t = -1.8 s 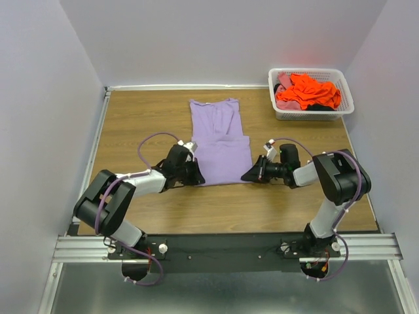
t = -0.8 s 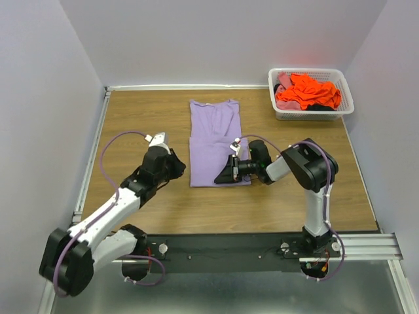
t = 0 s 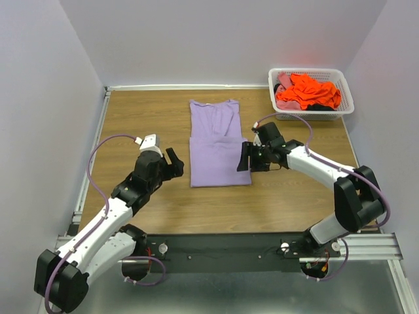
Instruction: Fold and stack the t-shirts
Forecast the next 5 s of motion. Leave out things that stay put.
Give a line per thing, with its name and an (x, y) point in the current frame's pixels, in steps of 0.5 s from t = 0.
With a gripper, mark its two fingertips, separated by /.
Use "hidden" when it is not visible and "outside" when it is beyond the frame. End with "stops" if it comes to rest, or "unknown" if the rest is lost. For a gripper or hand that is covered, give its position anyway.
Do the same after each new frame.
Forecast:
purple t-shirt: (218, 145) (218, 145) (218, 145) (218, 145) (218, 145) (218, 145) (218, 145) (219, 165) (219, 170) (219, 162) (219, 158)
robot's left gripper: (165, 166)/(182, 163) (172, 172)/(189, 170) (174, 174)/(192, 173) (175, 178)/(193, 177) (182, 183)/(195, 183) (186, 183)/(198, 184) (192, 185)/(197, 185) (197, 206)/(197, 206) (198, 198)/(198, 198) (192, 177)/(192, 177) (194, 161)/(194, 161)
robot's right gripper: (238, 169)/(250, 170) (243, 180)/(255, 181) (243, 182)/(252, 183) (247, 183)/(247, 183) (246, 182)/(246, 182) (246, 182)/(246, 182) (246, 182)/(246, 182) (248, 205)/(248, 205) (247, 192)/(247, 192) (248, 172)/(248, 172) (251, 155)/(251, 155)

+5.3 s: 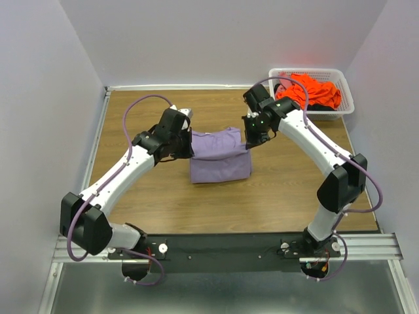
purple t-shirt: (219, 156) (218, 153) (218, 150) (217, 149) (219, 147) stops
robot's left gripper: (193, 154)/(193, 154) (189, 141)/(189, 141) (190, 136)/(190, 136) (188, 134)/(188, 134) (180, 125)/(190, 124) (200, 133)/(202, 132) (197, 125)/(201, 124) (204, 130)/(209, 130) (203, 162)/(203, 162) (190, 154)/(197, 153) (170, 147)/(181, 146)
robot's right gripper: (248, 147)/(248, 147) (243, 133)/(243, 133) (241, 132)/(241, 132) (239, 131)/(239, 131) (242, 119)/(248, 119) (227, 126)/(230, 127) (232, 122)/(235, 124) (226, 139)/(229, 142) (228, 158)/(231, 162) (216, 145)/(218, 148) (203, 153)/(206, 158)

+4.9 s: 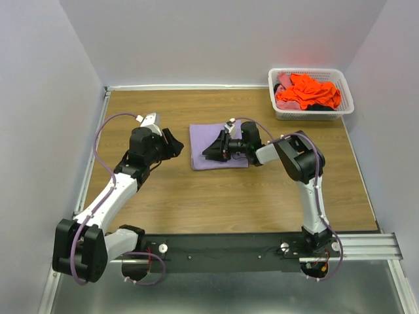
purple t-shirt: (219, 145) (219, 145) (219, 145) (219, 145) (244, 147) (283, 150) (313, 146) (327, 144) stops
robot's left gripper: (173, 146)/(183, 144) (164, 148)/(179, 147) (163, 153)/(178, 153) (163, 153)/(178, 152) (162, 151)/(177, 151) (155, 145)/(171, 145) (154, 146)/(170, 145) (154, 147)/(169, 146) (152, 143)/(169, 142) (108, 102)/(131, 96) (87, 108)/(111, 97)
robot's right gripper: (203, 154)/(205, 158) (217, 137)/(226, 140) (235, 150)/(250, 154) (234, 152)/(245, 154) (255, 154)/(255, 154) (308, 159)/(308, 159) (340, 153)/(340, 153) (351, 151)/(356, 152) (356, 130)/(375, 139) (363, 87)/(389, 103) (366, 93)/(394, 108)

